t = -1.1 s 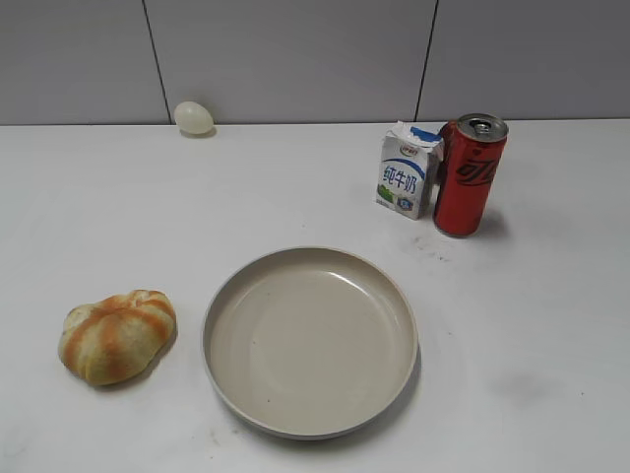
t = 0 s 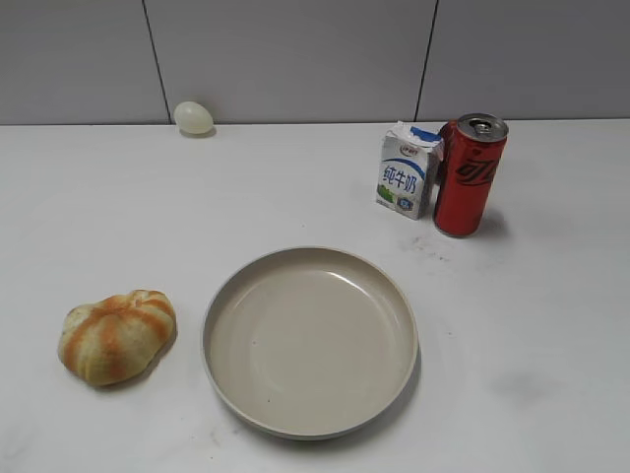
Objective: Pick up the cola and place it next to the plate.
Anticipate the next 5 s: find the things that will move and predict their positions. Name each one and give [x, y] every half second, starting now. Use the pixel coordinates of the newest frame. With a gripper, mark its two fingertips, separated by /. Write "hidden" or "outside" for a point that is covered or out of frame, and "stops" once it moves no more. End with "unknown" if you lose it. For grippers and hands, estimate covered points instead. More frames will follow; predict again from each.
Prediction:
red cola can: [471, 174] [471, 174] [471, 174] [471, 174] [471, 174] [471, 174] [472, 174] [476, 160] [507, 148] [562, 209] [532, 262]
robot's right gripper: outside outside [584, 92]/outside [510, 83]/[566, 79] [471, 99]/[525, 94] [458, 130]/[515, 124] [459, 156]/[513, 150] [456, 155]/[501, 152] [486, 100]/[538, 98] [569, 212]/outside [483, 241]/[540, 225]

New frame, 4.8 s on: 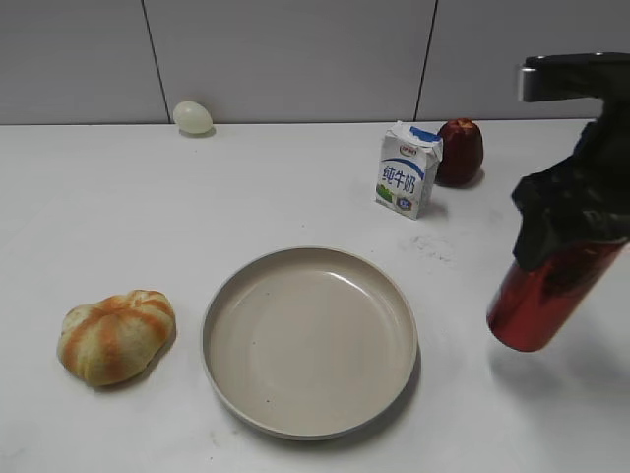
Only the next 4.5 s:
red cola can: [556, 270] [482, 247] [470, 290] [468, 297] stops
robot's right gripper: [532, 257]/[592, 245] [461, 237]/[515, 221] [447, 285]/[497, 269] [433, 258]/[496, 240] [489, 118]/[553, 116] [597, 93]/outside outside outside outside outside

